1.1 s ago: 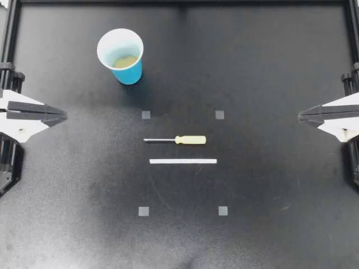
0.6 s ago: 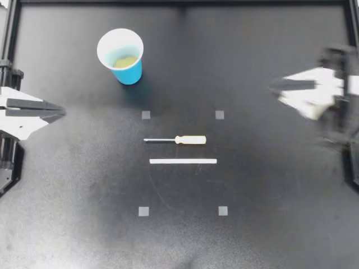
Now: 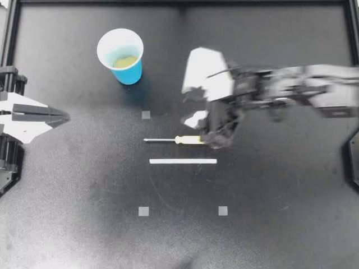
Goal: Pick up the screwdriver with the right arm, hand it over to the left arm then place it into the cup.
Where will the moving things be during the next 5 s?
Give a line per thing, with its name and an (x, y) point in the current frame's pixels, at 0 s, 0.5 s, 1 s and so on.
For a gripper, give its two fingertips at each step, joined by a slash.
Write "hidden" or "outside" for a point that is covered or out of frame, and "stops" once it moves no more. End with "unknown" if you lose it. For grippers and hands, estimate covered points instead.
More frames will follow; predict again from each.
yellow-handled screwdriver: (181, 140) (181, 140) (181, 140) (181, 139) (178, 135) (173, 128) (167, 124) (155, 122) (154, 122) (153, 121) (144, 106)
robot's left gripper: (61, 116)/(60, 119) (60, 118)/(60, 121) (60, 118)/(60, 121) (60, 118)/(60, 121) (62, 118)/(62, 122) (84, 97)/(84, 137) (114, 91)/(115, 132) (138, 93)/(139, 133) (140, 112)/(140, 116) (140, 112)/(140, 114) (132, 100)/(132, 101)
robot's right gripper: (184, 125)/(188, 97) (179, 144)/(182, 117) (179, 148)/(182, 123) (181, 148)/(183, 128) (181, 144)/(182, 139) (180, 132)/(181, 127) (175, 126)/(176, 121) (162, 126)/(163, 121) (162, 125)/(162, 120) (161, 128)/(163, 116) (168, 139)/(171, 101)

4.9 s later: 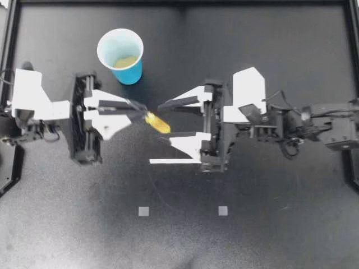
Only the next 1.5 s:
yellow-handled screwdriver: (151, 119) (120, 60) (108, 41) (114, 61)
robot's left gripper: (137, 110)/(137, 111) (99, 44)/(100, 45) (94, 30)/(95, 32) (90, 21)/(105, 40)
robot's right gripper: (162, 140)/(166, 103) (194, 134)/(196, 96) (199, 133)/(201, 95) (199, 133)/(201, 95)

